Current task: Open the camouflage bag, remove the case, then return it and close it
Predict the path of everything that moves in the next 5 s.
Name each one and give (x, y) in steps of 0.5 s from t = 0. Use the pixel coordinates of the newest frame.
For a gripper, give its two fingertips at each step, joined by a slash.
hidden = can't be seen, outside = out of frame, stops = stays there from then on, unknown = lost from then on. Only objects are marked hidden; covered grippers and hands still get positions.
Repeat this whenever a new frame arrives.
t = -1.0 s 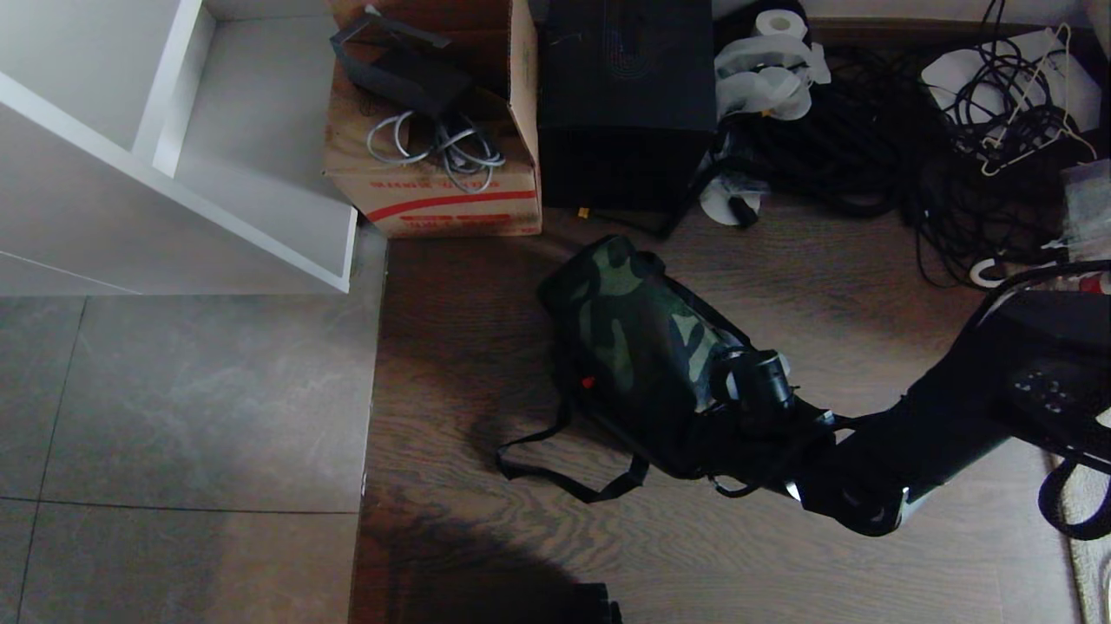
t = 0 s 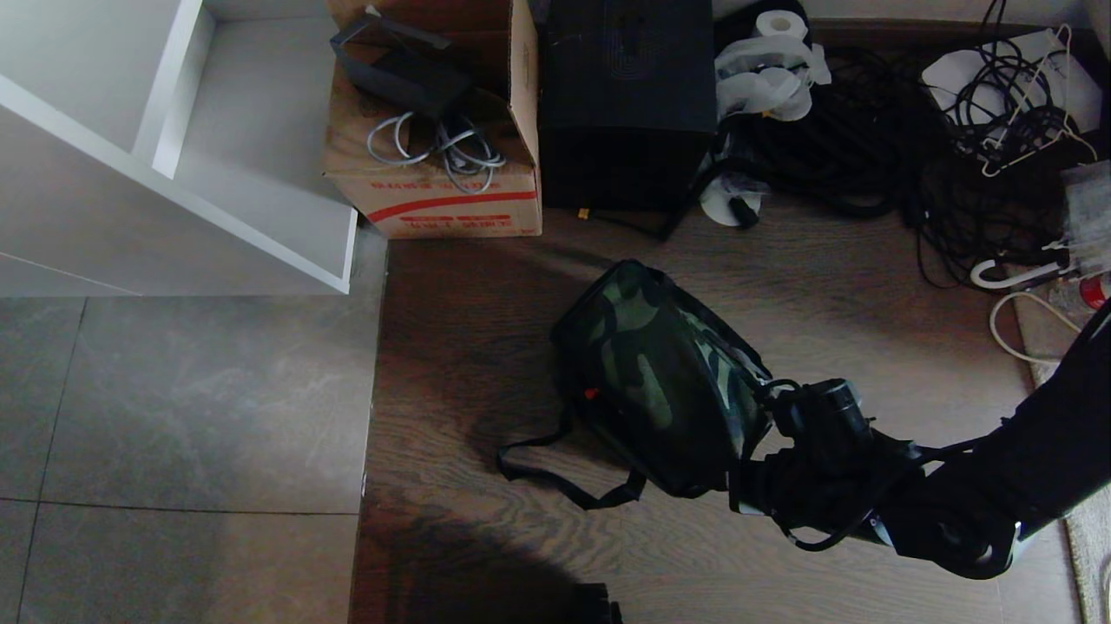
camouflage bag: (661, 380) (660, 378) (659, 377) (658, 376) (658, 376) (658, 376) (658, 376) (658, 376) (653, 392) (649, 411) (645, 435)
robot's right gripper: (727, 475)/(731, 476) (708, 486)/(750, 486) (760, 484)/(801, 484) (988, 545)/(990, 544) (1109, 620)/outside outside stops

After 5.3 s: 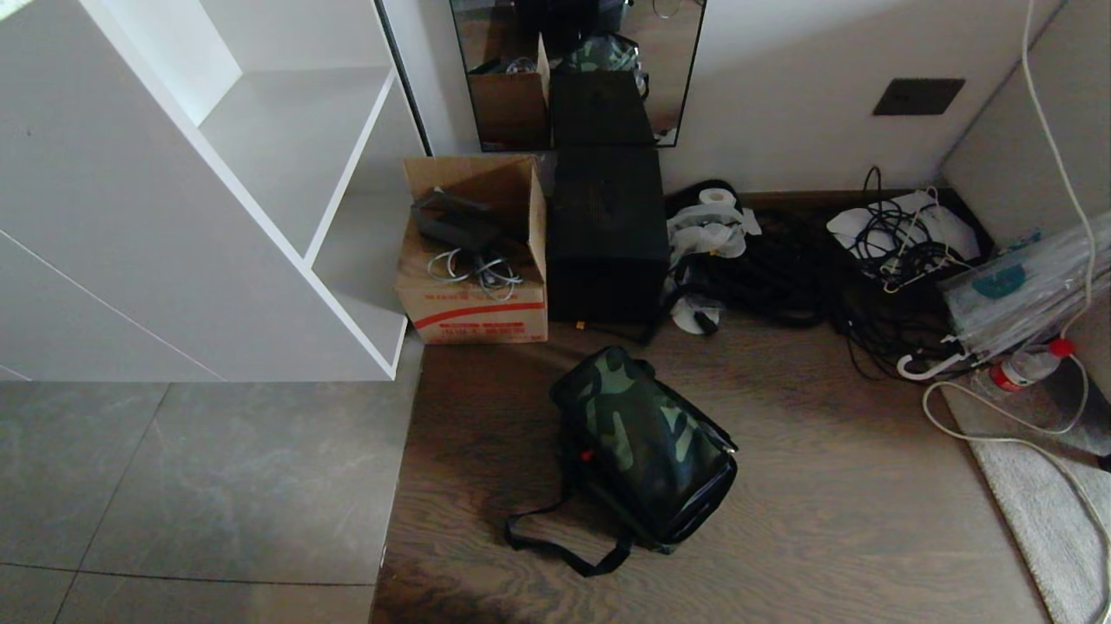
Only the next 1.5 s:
camouflage bag: (642, 451) (641, 475) (640, 500) (639, 517)

